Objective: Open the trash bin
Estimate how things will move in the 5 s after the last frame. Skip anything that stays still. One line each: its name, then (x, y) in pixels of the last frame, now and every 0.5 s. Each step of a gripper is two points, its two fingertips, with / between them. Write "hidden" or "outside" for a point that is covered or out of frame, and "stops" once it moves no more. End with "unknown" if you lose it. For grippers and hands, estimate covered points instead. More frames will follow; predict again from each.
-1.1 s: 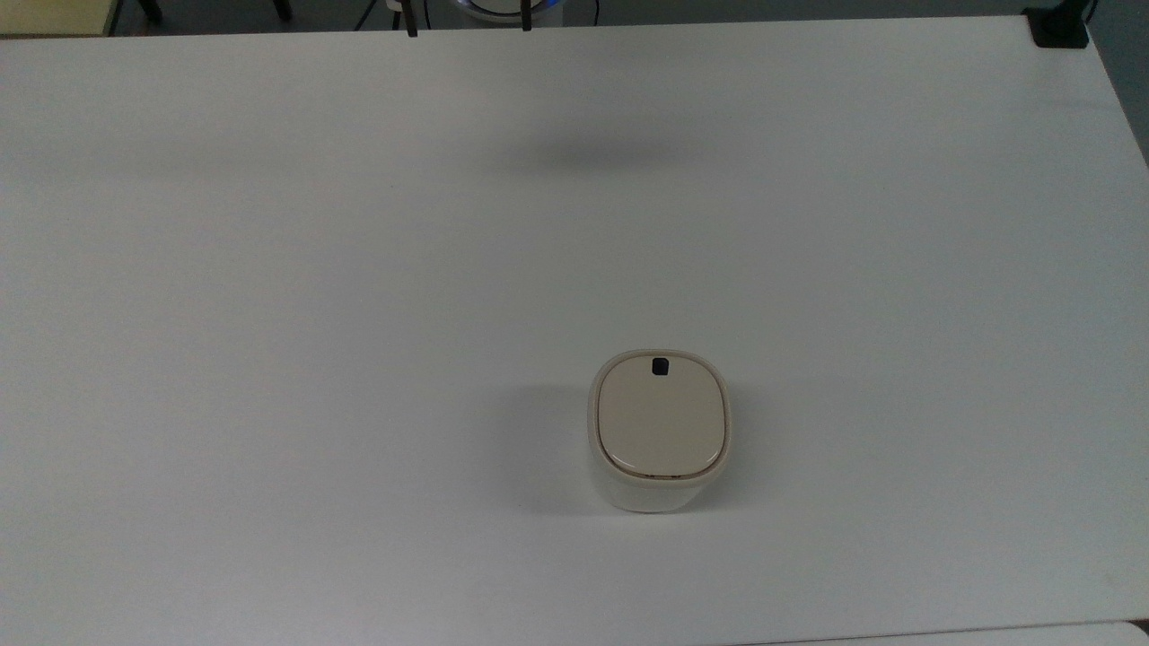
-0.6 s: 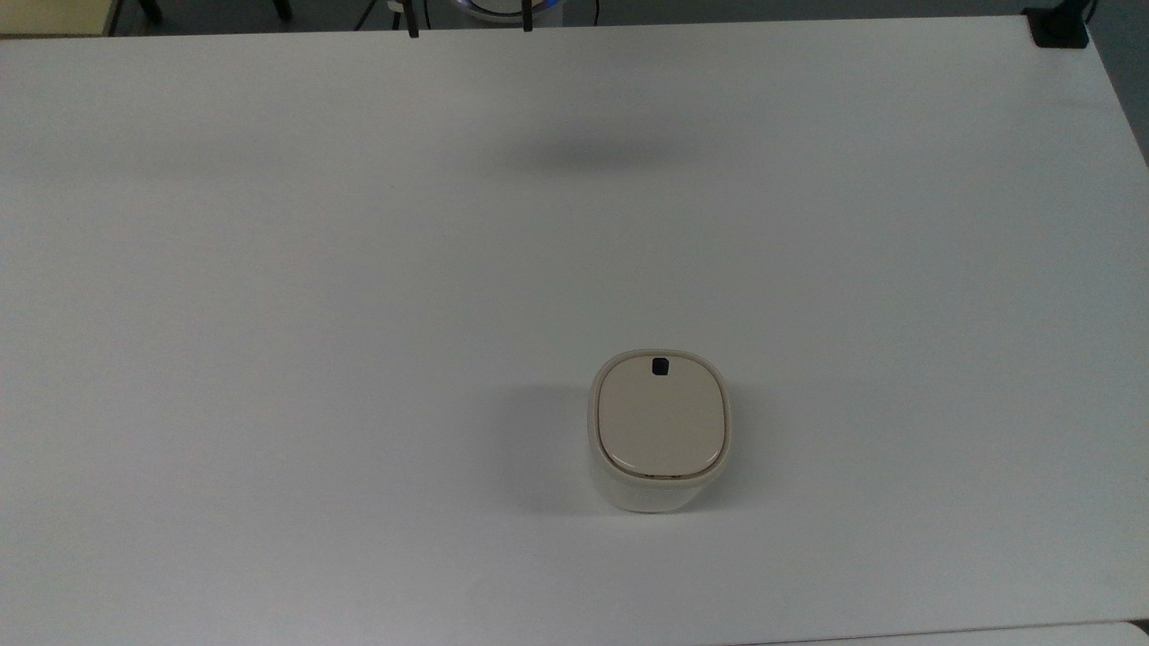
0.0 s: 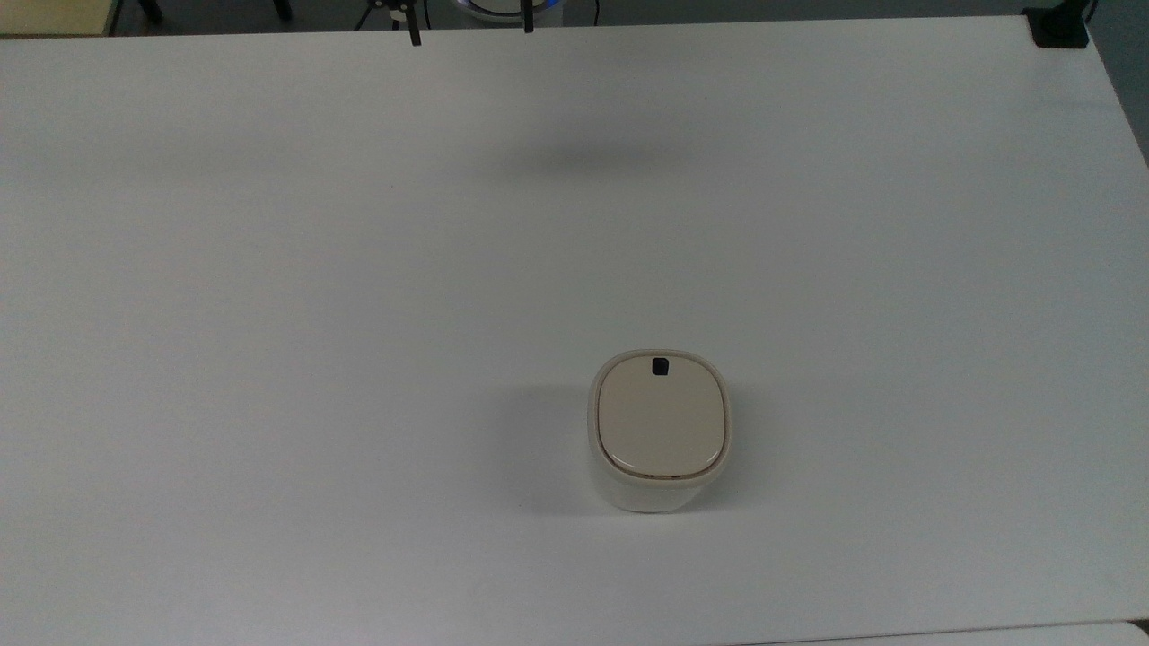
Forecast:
gripper: (421, 42)/(522, 32) (448, 121)/(532, 106) (554, 214)/(559, 214) (615, 308)/(616, 308) (654, 368)/(655, 368) (661, 384)/(662, 385) (666, 385)/(667, 385) (620, 344)/(621, 345) (553, 175)/(601, 192) (483, 37)/(581, 59) (425, 30)/(529, 32)

